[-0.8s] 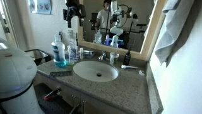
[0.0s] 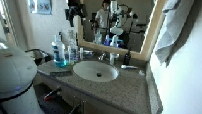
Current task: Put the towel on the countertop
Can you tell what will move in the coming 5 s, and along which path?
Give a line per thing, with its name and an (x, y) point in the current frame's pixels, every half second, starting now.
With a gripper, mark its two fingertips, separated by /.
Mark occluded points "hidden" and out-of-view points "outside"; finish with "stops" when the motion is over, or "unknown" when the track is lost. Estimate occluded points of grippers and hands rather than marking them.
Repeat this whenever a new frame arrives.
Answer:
light grey towel: (173, 25) (173, 25) (173, 25) (173, 25) (173, 25) (173, 25) (174, 24) (176, 23) (176, 21) (174, 19) (167, 23)

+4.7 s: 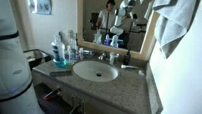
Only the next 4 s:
light grey towel: (173, 18) (162, 28) (152, 37) (137, 58) (131, 68) (129, 77) (126, 85) stops
black robot gripper: outside outside outside (148, 37)/(150, 35) (144, 50)/(146, 48) (140, 65)/(141, 63) (135, 81)/(137, 79) (131, 63)/(135, 60) (128, 46)/(133, 41)

